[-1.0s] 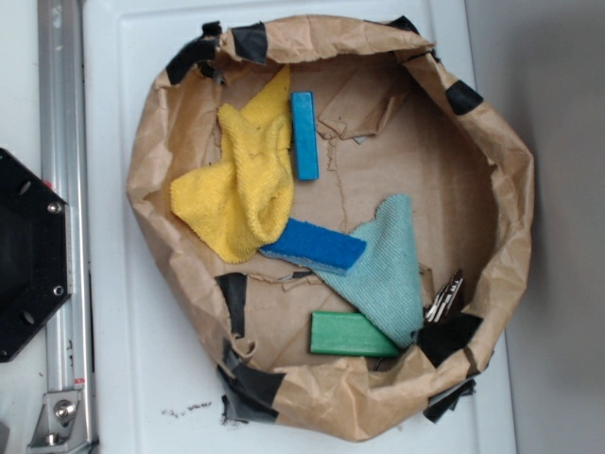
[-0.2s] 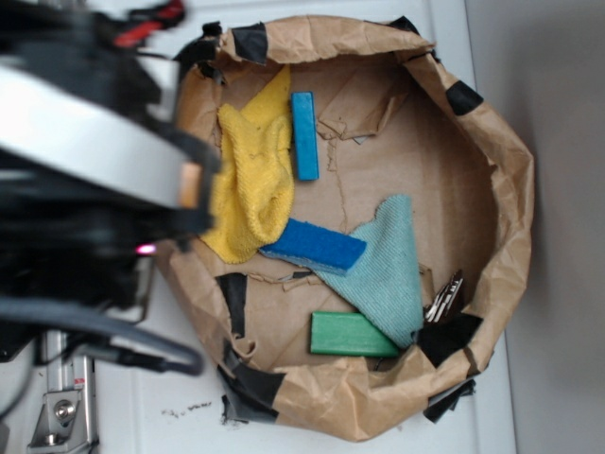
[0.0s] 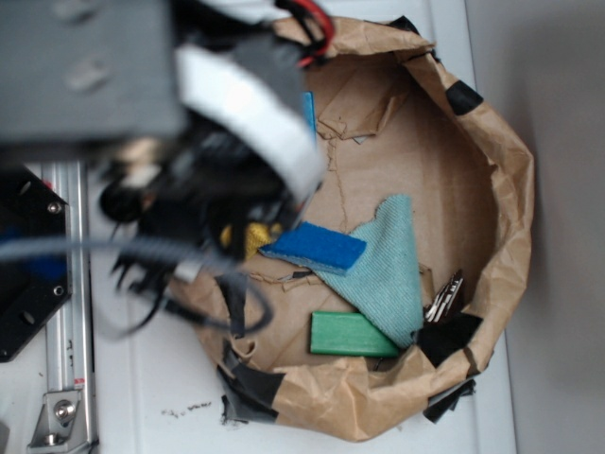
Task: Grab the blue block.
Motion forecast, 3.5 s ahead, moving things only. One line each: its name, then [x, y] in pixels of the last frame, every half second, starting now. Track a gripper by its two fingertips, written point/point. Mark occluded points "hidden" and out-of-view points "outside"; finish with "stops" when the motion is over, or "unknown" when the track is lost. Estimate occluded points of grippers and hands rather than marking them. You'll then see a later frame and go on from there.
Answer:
blue wooden block: [304, 135] [304, 135] hidden [306, 135] [314, 133] [322, 132] [337, 118] [348, 126]
robot's right gripper: [247, 127]/[195, 240] [328, 109]/[246, 162] [332, 113]/[258, 156] [333, 101]/[266, 149] [357, 89]/[302, 129] [332, 84]/[297, 112] [342, 54]/[301, 93] [345, 81]/[307, 131]

